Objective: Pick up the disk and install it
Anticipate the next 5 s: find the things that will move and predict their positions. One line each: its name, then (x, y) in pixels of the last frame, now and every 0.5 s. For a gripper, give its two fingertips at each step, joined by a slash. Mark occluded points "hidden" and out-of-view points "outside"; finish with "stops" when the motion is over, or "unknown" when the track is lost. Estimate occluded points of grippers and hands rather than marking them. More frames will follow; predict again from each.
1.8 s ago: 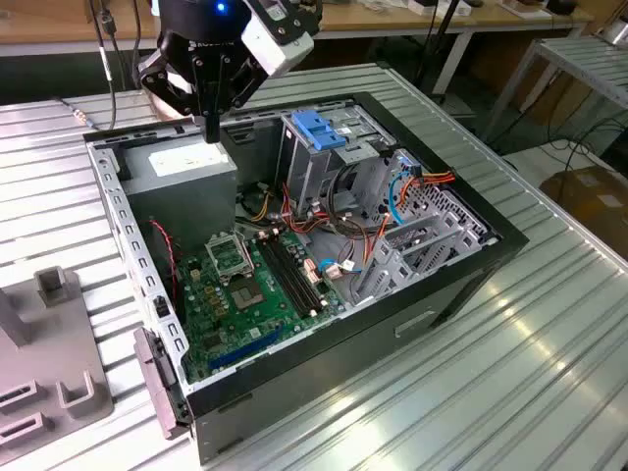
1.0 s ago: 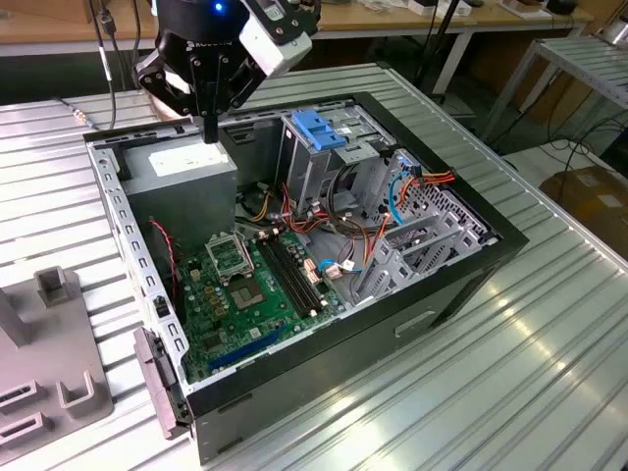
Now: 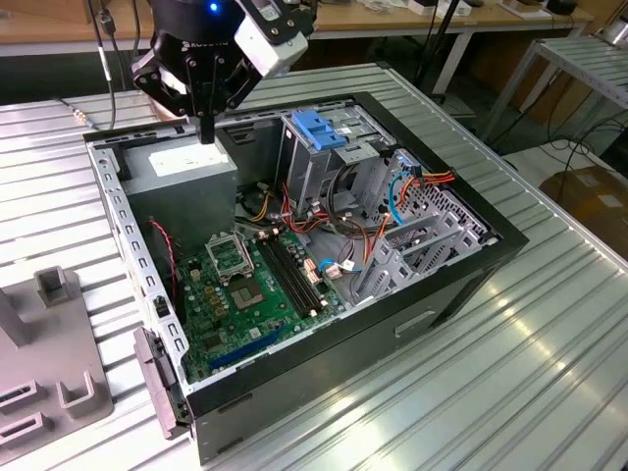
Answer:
gripper: (207, 141)/(207, 142) (206, 142)/(205, 142) (204, 142)/(203, 142) (201, 143)/(201, 143) (198, 143)/(198, 143) (196, 144)/(196, 144) (194, 144)/(194, 144) stops

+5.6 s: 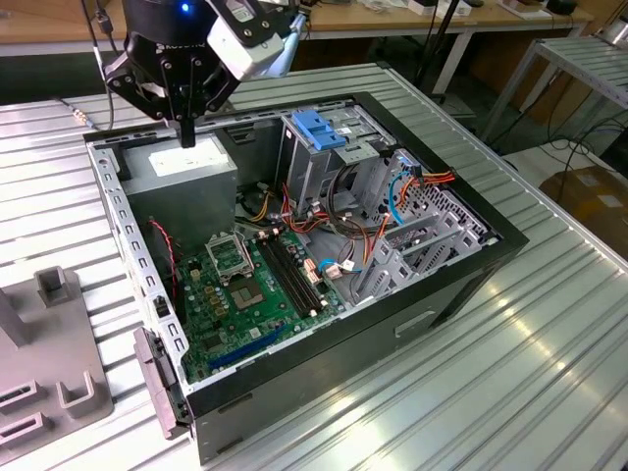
gripper: (188, 145)/(188, 145) (187, 146)/(187, 146) (186, 146)/(186, 146) (184, 146)/(184, 146) (183, 147)/(183, 147) (181, 147)/(181, 147) (180, 147)/(180, 147) (179, 147)/(179, 147) stops

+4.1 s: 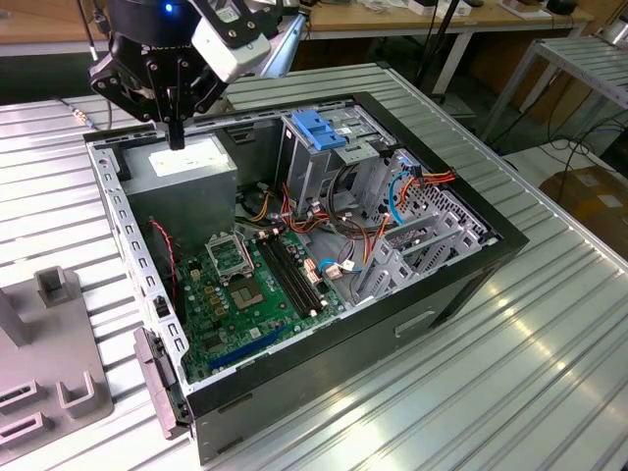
gripper: (178, 148)/(177, 148) (176, 148)/(176, 148) (175, 148)/(175, 148) (173, 148)/(173, 148) (172, 149)/(172, 149) (170, 149)/(170, 149) (167, 150)/(167, 150) (164, 151)/(164, 151) (159, 152)/(159, 152) (154, 152)/(154, 152) (143, 155)/(143, 155)

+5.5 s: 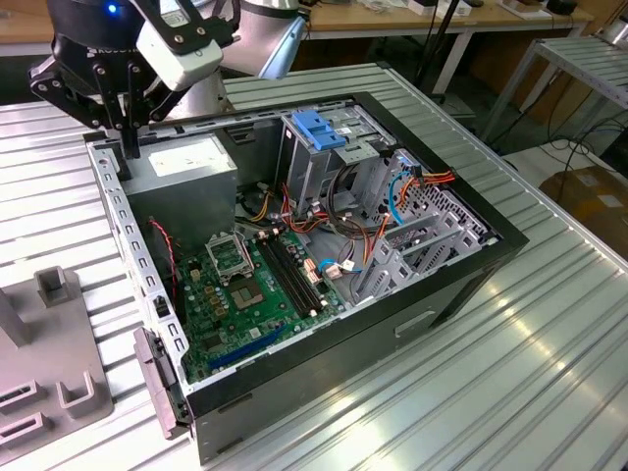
gripper: (133, 157)/(132, 157) (121, 159)/(121, 159) (114, 161)/(114, 161) (110, 162)/(109, 162) (108, 162)/(108, 162) (106, 162)/(106, 163) (101, 164)/(101, 164) (95, 165)/(95, 165) (89, 166)/(88, 166) (82, 168)/(81, 168) (74, 169)/(74, 169)

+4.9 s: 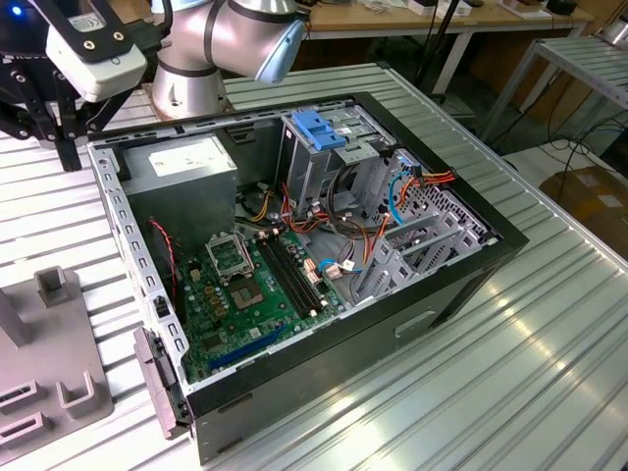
gripper: (76, 169)/(76, 169) (70, 170)/(69, 170) (64, 172)/(64, 172) (56, 173)/(56, 173) (51, 174)/(50, 174) (44, 176)/(44, 176) (33, 178)/(33, 178) (25, 180)/(25, 180) (17, 181)/(16, 181) (7, 184)/(6, 184) outside

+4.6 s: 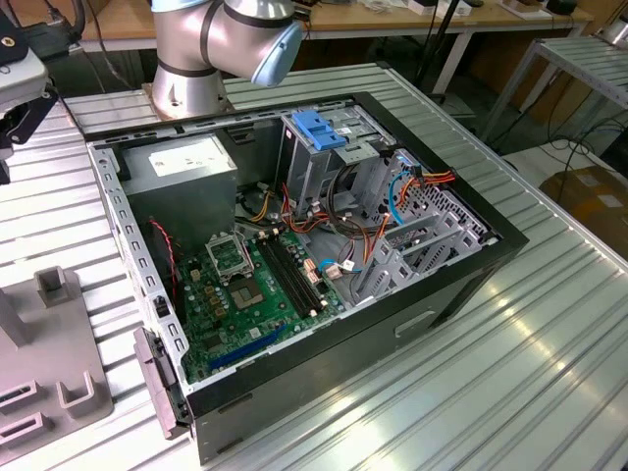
gripper: (5, 184)/(5, 184) outside outside outside outside outside outside outside outside outside outside

